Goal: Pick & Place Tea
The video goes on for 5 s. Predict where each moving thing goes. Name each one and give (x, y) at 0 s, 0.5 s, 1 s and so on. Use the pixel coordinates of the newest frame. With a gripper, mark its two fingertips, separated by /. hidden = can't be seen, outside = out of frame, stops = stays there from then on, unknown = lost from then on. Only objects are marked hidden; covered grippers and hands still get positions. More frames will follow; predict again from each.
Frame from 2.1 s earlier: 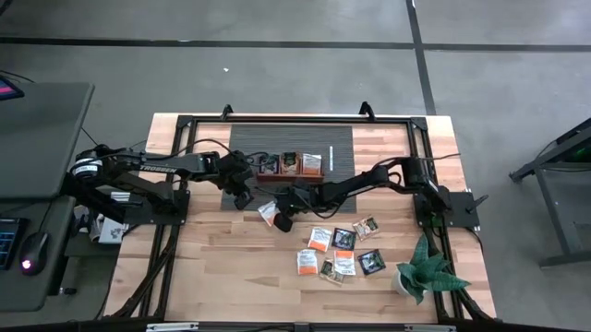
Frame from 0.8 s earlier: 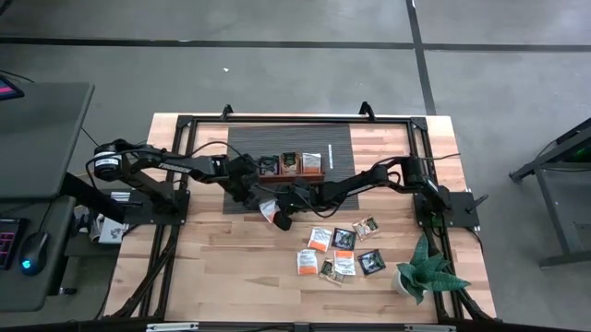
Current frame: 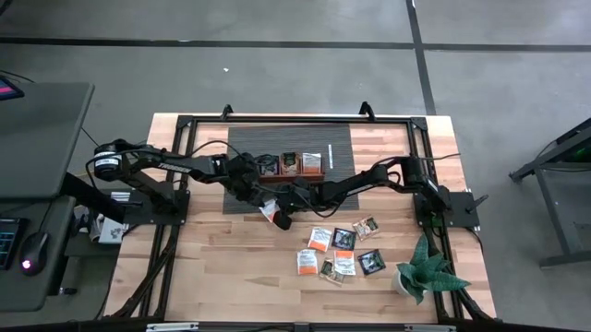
white and orange tea bag: (271, 210) (271, 210) (270, 212) (273, 203) (278, 184) (280, 158) (280, 154) (279, 151) (279, 152) (283, 152) (292, 152)
robot's left gripper: (259, 204)/(265, 207) (260, 208)/(266, 210) (262, 211)/(262, 211) (266, 208)/(266, 208) (268, 179)/(268, 179) (269, 151)/(269, 151) (267, 148)/(267, 148) (267, 148)/(267, 148) (266, 148)/(266, 148) (266, 148)/(266, 148) (265, 143)/(267, 152)
robot's right gripper: (275, 202)/(275, 202) (275, 202)/(276, 201) (274, 204)/(274, 204) (272, 194)/(272, 193) (279, 171)/(280, 169) (281, 160)/(285, 151) (283, 152)/(288, 142) (276, 152)/(280, 142) (278, 149)/(279, 144) (279, 146)/(279, 146) (283, 144)/(283, 144)

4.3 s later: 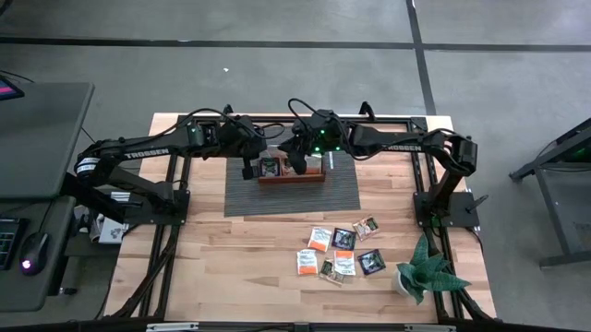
white and orange tea bag: (279, 152) (288, 152) (298, 152) (307, 152) (311, 159) (311, 162) (312, 163) (312, 163) (312, 163) hidden hidden
robot's left gripper: (266, 148)/(266, 148) (266, 146)/(267, 149) (256, 141)/(260, 153) (252, 143)/(257, 153) (267, 137)/(272, 146) (269, 134)/(274, 142) (269, 135)/(273, 142) (280, 144)/(283, 151) (311, 172)/(312, 180) (337, 189)/(337, 199) (342, 218)/(340, 229)
robot's right gripper: (278, 147)/(279, 146) (279, 145)/(279, 145) (294, 146)/(294, 146) (309, 146)/(309, 146) (317, 154)/(317, 154) (314, 158)/(314, 158) (316, 157)/(318, 154) (325, 152)/(329, 147) (356, 144)/(362, 140) (376, 158)/(383, 154) (382, 173)/(390, 169)

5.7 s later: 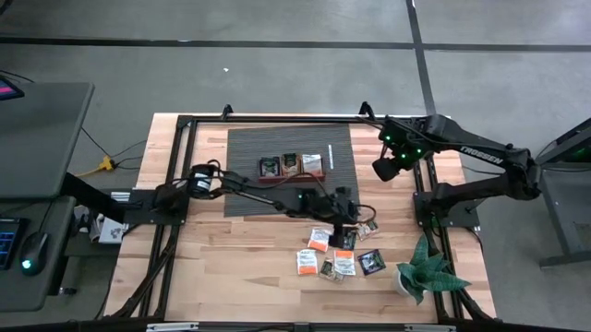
robot's left gripper: (361, 215)/(360, 228) (363, 217)/(364, 229) (363, 218)/(364, 230) (362, 220)/(364, 231) (346, 216)/(350, 225) (346, 211)/(351, 220) (346, 211)/(351, 220) (346, 211)/(351, 220) (346, 211)/(351, 220) (346, 212)/(351, 221) (351, 210)/(354, 220)
robot's right gripper: (387, 172)/(395, 168) (400, 166)/(409, 162) (401, 163)/(411, 158) (401, 162)/(410, 158) (393, 177)/(401, 173) (377, 193)/(384, 189) (366, 201)/(371, 196) (365, 211)/(370, 206) (362, 219)/(366, 214) (366, 217)/(366, 216) (369, 216)/(369, 216)

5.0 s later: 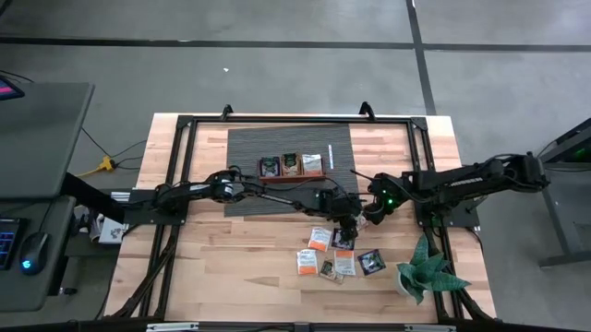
green and beige tea bag: (362, 219) (362, 219) (361, 218) (357, 217) (358, 216) (359, 215) (357, 209) (342, 182) (332, 165) hidden hidden
robot's left gripper: (350, 211)/(354, 221) (350, 195)/(353, 206) (340, 169)/(342, 180) (349, 145)/(351, 157) (347, 128)/(347, 141) (339, 144)/(340, 156) (283, 138)/(285, 145) (245, 138)/(246, 143) (234, 146)/(234, 151) (234, 152)/(232, 158) (235, 155)/(233, 161)
robot's right gripper: (369, 216)/(369, 216) (371, 216)/(371, 216) (371, 215)/(371, 215) (368, 216)/(368, 216) (368, 215)/(368, 215) (368, 215)/(368, 215) (371, 210)/(371, 210) (362, 183)/(362, 183) (324, 147)/(324, 147) (297, 149)/(297, 149) (296, 156)/(296, 156)

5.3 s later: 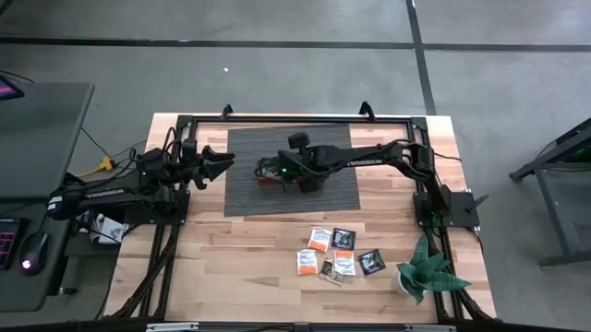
robot's left gripper: (235, 156)/(234, 162) (235, 156)/(234, 162) (236, 156)/(234, 162) (236, 158)/(235, 164) (237, 160)/(236, 166) (240, 163)/(240, 168) (254, 174)/(253, 179) (279, 189)/(277, 196) (320, 225)/(318, 234) (360, 251)/(362, 263) (369, 253)/(372, 265)
robot's right gripper: (298, 160)/(298, 160) (294, 160)/(294, 160) (294, 166)/(294, 166) (295, 172)/(294, 164) (303, 165)/(304, 155) (327, 183)/(329, 174) (351, 202)/(351, 202) (374, 205)/(374, 205) (390, 174)/(390, 174) (397, 162)/(397, 162) (398, 156)/(398, 156)

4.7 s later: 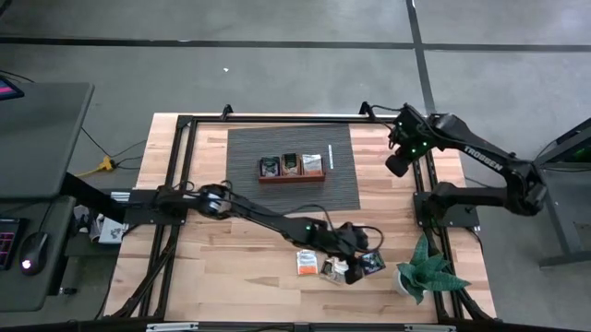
dark blue tea bag: (371, 262) (371, 262) (371, 262) (371, 262) (371, 261) (369, 250) (365, 225) (364, 219) stops
robot's left gripper: (370, 253)/(373, 264) (368, 253)/(370, 266) (369, 250)/(370, 263) (368, 252)/(369, 265) (371, 252)/(372, 264) (359, 241)/(361, 253) (353, 216)/(358, 225) stops
robot's right gripper: (396, 158)/(396, 158) (398, 154)/(398, 154) (394, 152)/(394, 152) (394, 152)/(394, 152) (394, 152)/(394, 152) (394, 153)/(394, 153) (385, 168)/(385, 168) (380, 180)/(380, 180) (374, 199)/(375, 198) (370, 211)/(373, 209) (368, 218)/(373, 215)

